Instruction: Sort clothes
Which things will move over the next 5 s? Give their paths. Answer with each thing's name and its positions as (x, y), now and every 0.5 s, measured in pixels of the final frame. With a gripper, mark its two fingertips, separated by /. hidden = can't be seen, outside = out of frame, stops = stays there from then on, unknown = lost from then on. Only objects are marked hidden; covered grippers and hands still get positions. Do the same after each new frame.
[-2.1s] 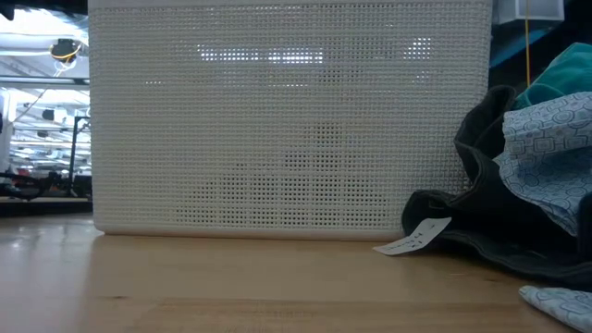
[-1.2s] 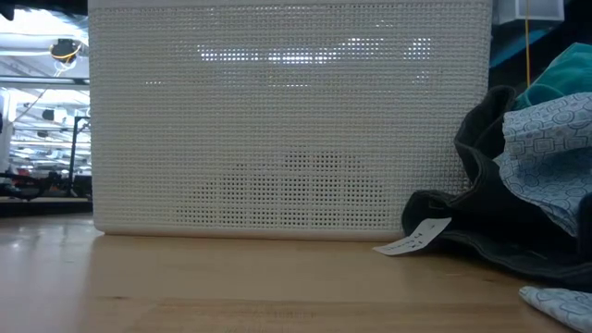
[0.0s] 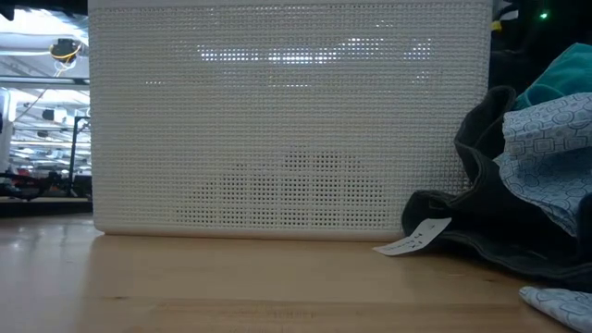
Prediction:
teal garment: (566, 100) (566, 100) (564, 101) (559, 101) (550, 104) stops
blue garment: hidden hidden hidden hidden (532, 60) (523, 54) (469, 47) (415, 39) (361, 32) (332, 65) (323, 103)
right gripper: (527, 88)/(574, 83) (518, 102)/(562, 97) (520, 125)/(544, 122) (527, 79)/(535, 79) outside outside outside outside outside outside outside

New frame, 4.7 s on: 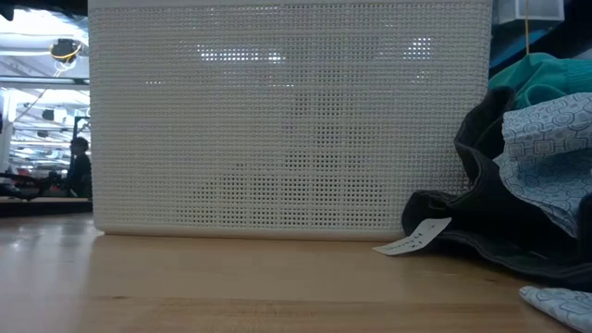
blue garment: (328, 83) (319, 116) (302, 137) (301, 143) stops

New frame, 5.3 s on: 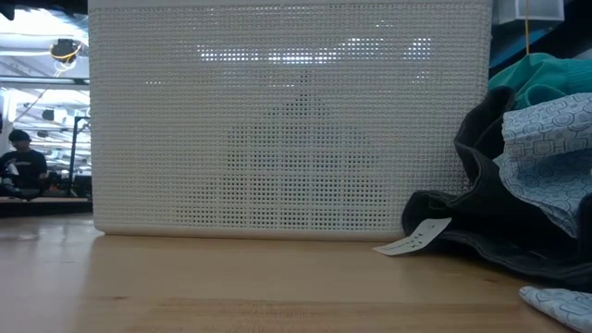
dark blue-gray cloth: hidden hidden hidden hidden hidden (549, 14) (455, 23) (302, 30) (314, 74) (319, 100) (319, 109)

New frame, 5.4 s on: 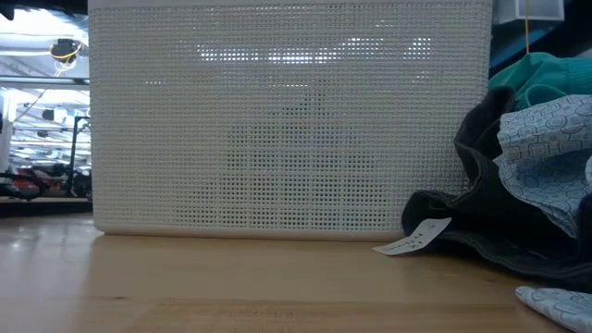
white mesh basket: (290, 111) (290, 110) (290, 110) (285, 110) (268, 112) stops
black garment with white tag: (513, 208) (516, 209) (517, 209) (514, 210) (501, 211) stops
teal garment: (550, 104) (552, 102) (553, 102) (547, 105) (524, 119) stops
light blue patterned shirt: (570, 190) (574, 189) (576, 189) (570, 190) (547, 197) stops
blue garment: (301, 145) (300, 145) (300, 145) (296, 146) (285, 149) stops
dark blue-gray cloth: (319, 116) (319, 116) (318, 116) (315, 117) (301, 121) stops

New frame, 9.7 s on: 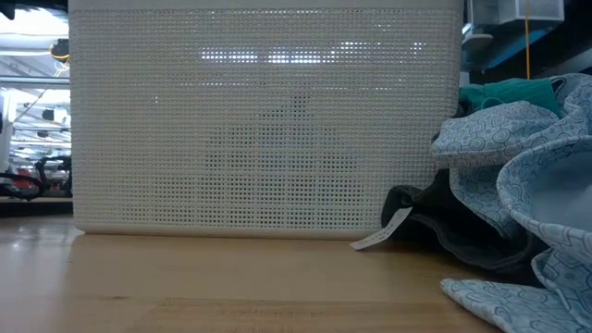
light blue patterned shirt: (545, 198) (549, 203) (551, 196) (535, 167) (465, 108) (398, 33) (428, 16) (323, 42) (297, 67) (271, 91) (250, 111)

